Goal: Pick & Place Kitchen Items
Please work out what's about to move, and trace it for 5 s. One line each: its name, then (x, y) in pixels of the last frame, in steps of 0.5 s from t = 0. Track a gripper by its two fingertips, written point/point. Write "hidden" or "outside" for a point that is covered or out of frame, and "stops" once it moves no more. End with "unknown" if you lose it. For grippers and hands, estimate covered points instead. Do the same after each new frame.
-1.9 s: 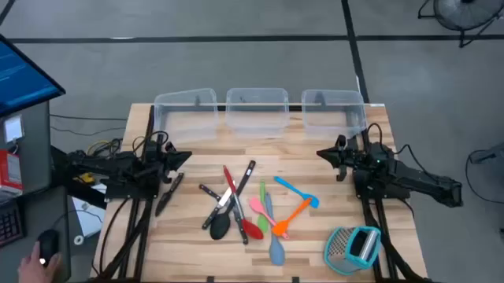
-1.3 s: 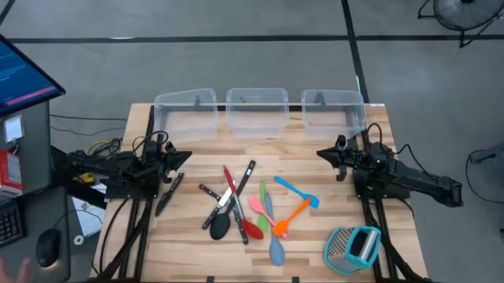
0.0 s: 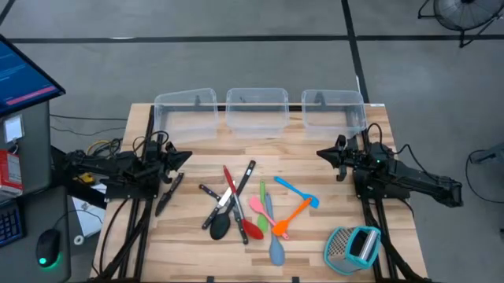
robot's left gripper: (192, 153)/(192, 153) (191, 153)/(191, 153) (191, 152)/(191, 152) (190, 151)/(190, 151) (201, 154)/(201, 154) (204, 168)/(204, 168) (190, 172)/(194, 175) (177, 168)/(185, 173) (176, 177)/(183, 182) (173, 181)/(180, 186) (174, 184)/(179, 188)
robot's right gripper: (316, 153)/(316, 152) (320, 148)/(319, 148) (325, 137)/(325, 135) (292, 135)/(294, 132) (291, 161)/(291, 159) (300, 163)/(300, 160) (296, 166)/(297, 164) (299, 163)/(299, 160) stops

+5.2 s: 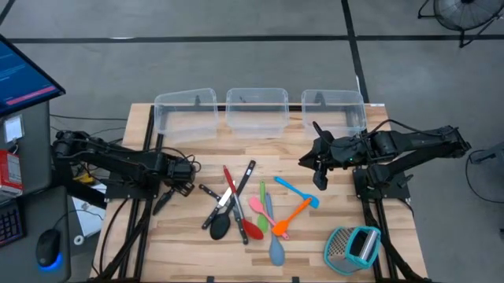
black sheathed knife: (169, 193) (170, 194) (180, 194) (198, 188) (208, 166) (203, 130) (197, 100) (192, 103) (191, 111) (190, 116) (189, 120)
robot's left gripper: (175, 185)/(178, 188) (179, 185)/(182, 186) (189, 183)/(191, 184) (204, 178)/(205, 179) (212, 147)/(212, 148) (204, 105)/(205, 107) (198, 89)/(200, 91) (191, 92)/(194, 94) (195, 102)/(197, 104) (193, 110)/(195, 112) (193, 110)/(195, 112)

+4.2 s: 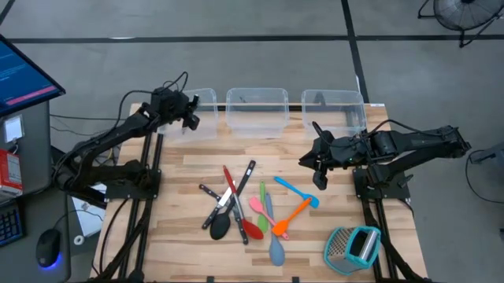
black sheathed knife: (191, 114) (190, 118) (188, 121) (187, 125) (187, 126) (190, 140) (191, 149) (192, 136) (195, 130) (197, 135) (197, 138)
clear plastic container: (187, 115) (187, 116) (187, 116) (187, 117) (187, 118) (189, 134) (188, 143) (189, 133) stops
robot's left gripper: (194, 105)/(196, 107) (193, 110)/(195, 112) (193, 111)/(195, 112) (191, 116)/(194, 118) (191, 115)/(195, 118) (187, 106)/(195, 114) (184, 100)/(192, 106) (192, 108)/(197, 113) (194, 112)/(201, 118) (193, 113)/(201, 121) (188, 108)/(196, 116)

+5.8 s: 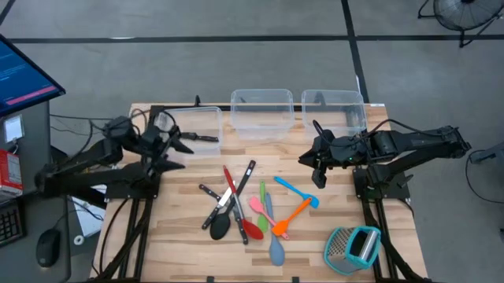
robot's left gripper: (195, 154)/(187, 167) (217, 168)/(211, 181) (225, 171)/(221, 184) (227, 178)/(224, 191) (230, 183)/(227, 196) (228, 188)/(225, 200) (227, 188)/(223, 200) (225, 184)/(222, 196) (231, 184)/(227, 196) (239, 190)/(234, 201) (241, 198)/(234, 208)

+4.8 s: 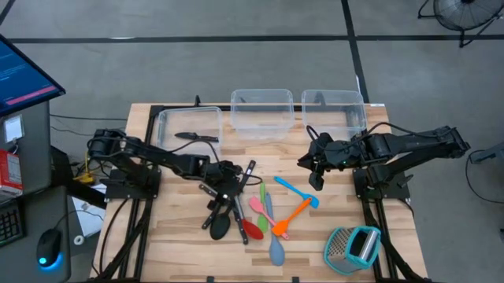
red serving spoon: (243, 206) (242, 207) (239, 210) (245, 201) (250, 192) (236, 163) (210, 120) (216, 117) (223, 117) (225, 117) (227, 118)
robot's left gripper: (242, 194)/(236, 205) (240, 201)/(233, 211) (239, 203)/(234, 209) (238, 206)/(237, 207) (240, 196)/(239, 197) (232, 167)/(231, 168) (213, 136)/(213, 138) (221, 135)/(221, 137) (224, 134)/(224, 136) (228, 135)/(228, 137) (232, 138)/(232, 140)
robot's right gripper: (298, 164)/(299, 161) (298, 164)/(299, 161) (298, 164)/(299, 161) (298, 164)/(299, 161) (298, 164)/(299, 161) (290, 160)/(290, 157) (278, 144)/(280, 139) (238, 141)/(242, 127) (220, 150)/(221, 135) (219, 152)/(219, 137) (219, 150)/(219, 138)

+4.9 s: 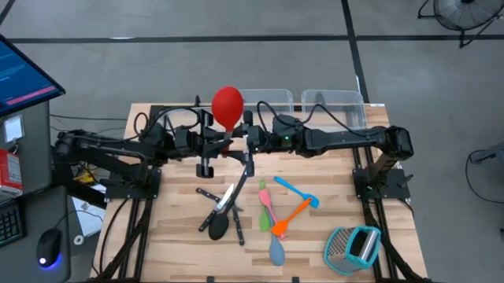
red serving spoon: (227, 118) (227, 118) (225, 117) (242, 111) (258, 105) (274, 99) (278, 104) (279, 105) (277, 107) (278, 111) (280, 114)
robot's left gripper: (233, 137)/(233, 139) (232, 138)/(232, 140) (231, 137)/(231, 140) (226, 128)/(226, 142) (212, 131)/(212, 145) stops
robot's right gripper: (219, 151)/(219, 137) (219, 148)/(219, 145) (219, 149)/(219, 146) (232, 141)/(232, 138) (287, 107)/(289, 105) (300, 101)/(301, 99) (304, 98)/(303, 96) (301, 99)/(301, 97) (297, 100)/(297, 98) (298, 101)/(297, 97) (292, 103)/(290, 90)

